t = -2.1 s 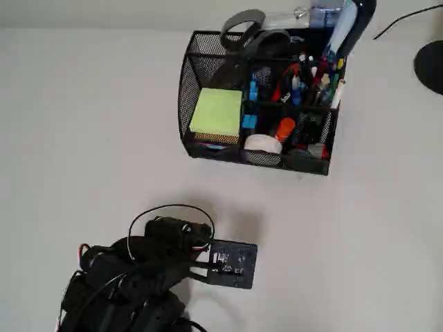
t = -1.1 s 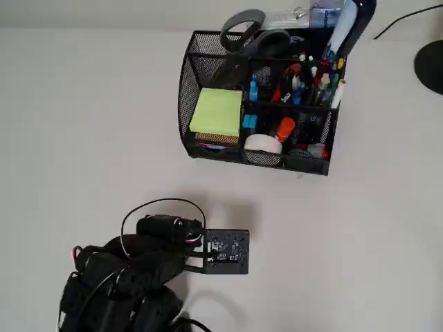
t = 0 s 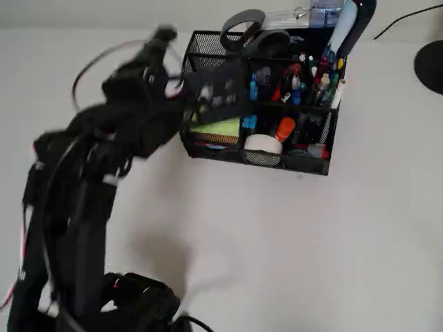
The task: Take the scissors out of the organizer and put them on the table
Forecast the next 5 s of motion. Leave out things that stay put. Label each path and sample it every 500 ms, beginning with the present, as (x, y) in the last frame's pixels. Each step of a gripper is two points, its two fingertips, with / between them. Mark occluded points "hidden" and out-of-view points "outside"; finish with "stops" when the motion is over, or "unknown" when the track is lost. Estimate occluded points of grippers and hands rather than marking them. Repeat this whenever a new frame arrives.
gray-handled scissors: (246, 48) (246, 48) (246, 48) (246, 48) (246, 47) (246, 46) (236, 41) (216, 33) (159, 54) (94, 140) (124, 204)
black robot gripper: (167, 30)/(171, 79) (199, 0)/(202, 46) (222, 1)/(223, 44) (232, 3)/(231, 43) (233, 13)/(232, 40) (232, 21)/(230, 36) (221, 17)/(220, 30) (196, 4)/(198, 17) (143, 10)/(148, 24) (102, 86)/(113, 104) (132, 162)/(138, 178)

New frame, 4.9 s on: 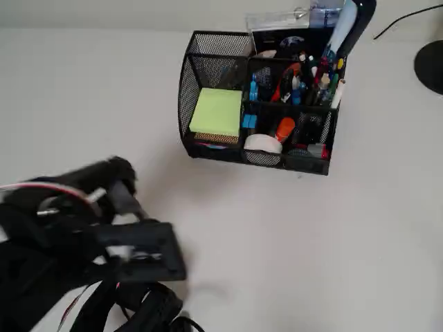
gray-handled scissors: (116, 206) (156, 196) (182, 201) (208, 205) (204, 217) (197, 230) (202, 230) (206, 227) stops
black robot gripper: (121, 161)/(128, 178) (175, 166)/(176, 180) (201, 160)/(210, 191) (227, 153)/(243, 202) (226, 169)/(230, 227) (229, 189)/(205, 277) (234, 169)/(209, 258) (234, 152)/(212, 237) (215, 184)/(200, 243) (204, 221)/(194, 244) (198, 228)/(193, 241)

